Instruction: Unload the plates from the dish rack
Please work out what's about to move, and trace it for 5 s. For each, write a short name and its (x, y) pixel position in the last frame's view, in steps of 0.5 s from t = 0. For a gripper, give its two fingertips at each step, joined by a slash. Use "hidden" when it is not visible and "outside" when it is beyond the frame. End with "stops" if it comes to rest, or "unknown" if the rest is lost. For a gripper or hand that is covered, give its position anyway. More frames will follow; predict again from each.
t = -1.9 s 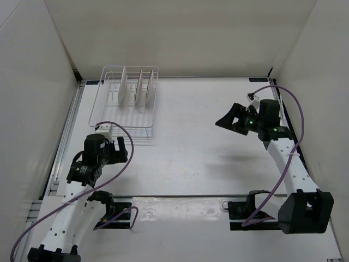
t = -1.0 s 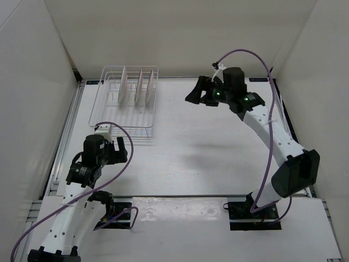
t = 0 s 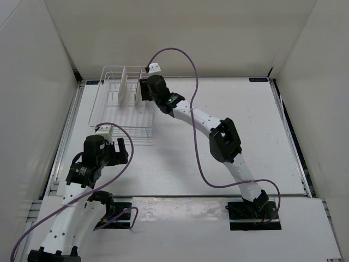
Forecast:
robot's right gripper: (144, 90)/(154, 88) (145, 83)/(153, 82) (149, 87)/(153, 87) (151, 83)/(152, 83) (153, 78)/(154, 78) (156, 73)/(157, 73) (157, 79)/(167, 79) (168, 93)/(181, 90) (163, 99)/(173, 98) (160, 102)/(169, 102) (156, 96)/(164, 96)

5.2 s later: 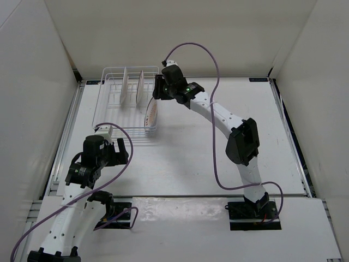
orange sunburst plate: (151, 112) (151, 112) (154, 112) (159, 96) (185, 98) (193, 130) (197, 145) stops
robot's left gripper: (109, 155)/(127, 154) (109, 155)/(127, 154) (109, 155)/(127, 154) (108, 155)/(126, 154) (108, 156)/(126, 155) (108, 157)/(126, 156) (108, 156)/(127, 155) (117, 111)/(134, 110) (129, 82)/(144, 80) (137, 79)/(149, 78) (144, 80)/(148, 80)
robot's right gripper: (154, 94)/(161, 94) (154, 106)/(158, 106) (159, 103)/(160, 103) (165, 92)/(165, 91) (210, 91)/(210, 91) (211, 135)/(211, 135) (206, 145)/(218, 152) (220, 141)/(236, 147) (228, 157)/(245, 161) (229, 163)/(245, 167) (231, 165)/(249, 169)

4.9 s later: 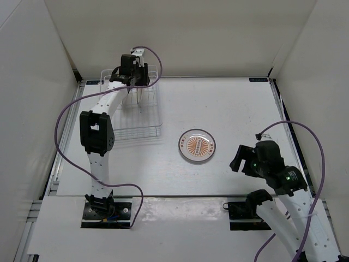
orange sunburst plate: (140, 87) (140, 87) (140, 78) (181, 89) (192, 128) (198, 143) stops
robot's left gripper: (143, 80)/(150, 81) (145, 82)/(146, 82) (144, 78)/(145, 79) (181, 90)/(182, 91) (197, 147)/(197, 148) (203, 152)/(203, 154) (200, 145)/(202, 163) (175, 96)/(189, 108) (119, 72)/(134, 72) (121, 81)/(129, 81) (125, 83)/(125, 83)
robot's right gripper: (231, 164)/(248, 168) (233, 166)/(250, 171) (232, 166)/(249, 171) (232, 166)/(249, 171) (237, 163)/(255, 168) (241, 165)/(260, 171) stops

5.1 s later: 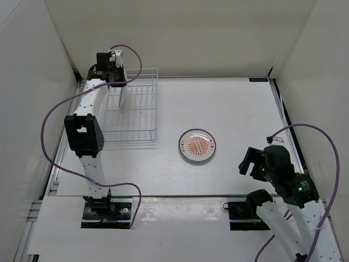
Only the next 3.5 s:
white plate with dark rim: (123, 89) (118, 77) (113, 75) (141, 142) (143, 161) (147, 163) (148, 165) (149, 167)
robot's left gripper: (125, 83)/(125, 83) (122, 75)/(122, 75) (118, 74)/(119, 74) (147, 148)/(148, 148) (150, 169)/(150, 170) (157, 178)/(157, 179) (159, 180)/(167, 192) (161, 174)/(172, 190)

